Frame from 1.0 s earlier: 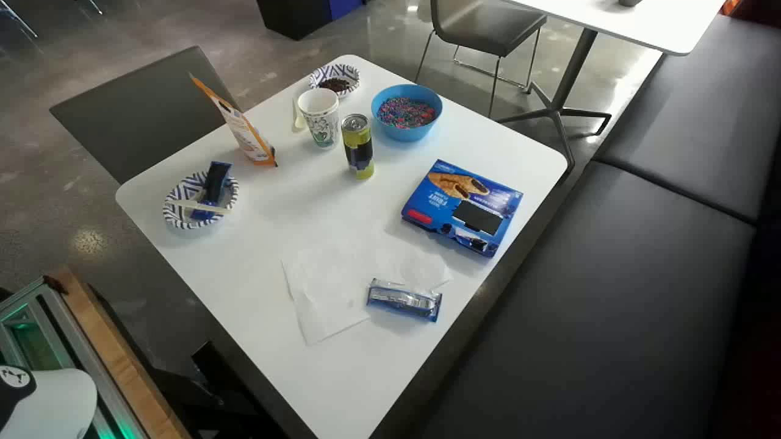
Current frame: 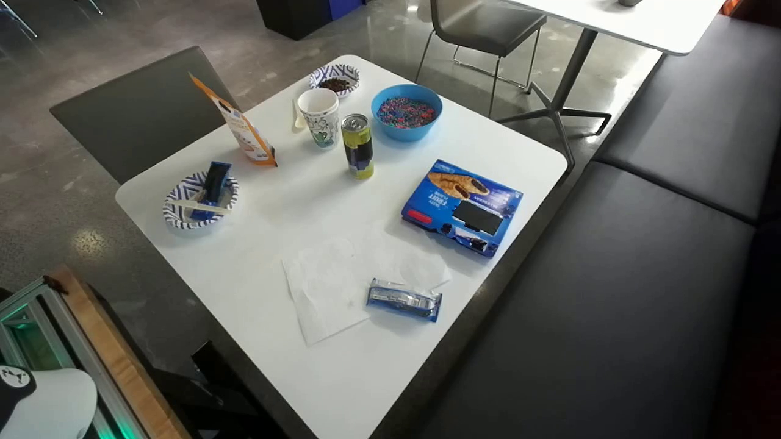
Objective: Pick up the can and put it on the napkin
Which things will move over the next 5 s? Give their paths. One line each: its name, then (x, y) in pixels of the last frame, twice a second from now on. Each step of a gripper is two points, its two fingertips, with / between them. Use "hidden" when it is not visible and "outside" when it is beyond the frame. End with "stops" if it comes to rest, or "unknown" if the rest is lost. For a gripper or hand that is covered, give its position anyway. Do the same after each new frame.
yellow and black can: (359, 146) (359, 146) (359, 146) (359, 146) (359, 146) (359, 146) (359, 146) (356, 146) (349, 146) (334, 152) (302, 168)
gripper: outside (219, 32)/outside (292, 85)/(262, 53) (324, 120)/(297, 92) (356, 125)/(332, 98) (359, 127)/(335, 99) (364, 142)/(341, 117) (370, 143)/(347, 121) (366, 140)/(349, 127) (336, 142)/(319, 128) (287, 160)/(263, 149)

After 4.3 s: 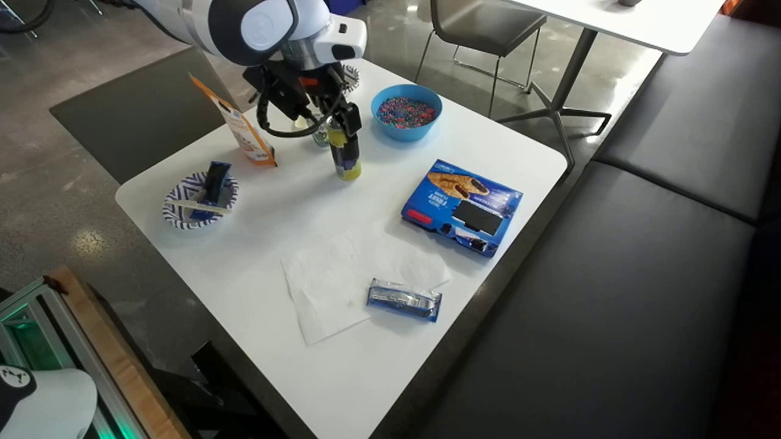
yellow and black can: (344, 146) (313, 163) (281, 179) (258, 195) (279, 211) (300, 226) (319, 242) (336, 257) (339, 263) stops
gripper: (353, 140)/(336, 127) (303, 151)/(282, 138) (265, 177)/(236, 168) (268, 181)/(239, 172) (284, 200)/(256, 188) (314, 218)/(285, 206) (336, 237)/(307, 224) (348, 249)/(320, 236) (361, 249)/(319, 229) (351, 245)/(314, 218) (237, 210)/(210, 192)

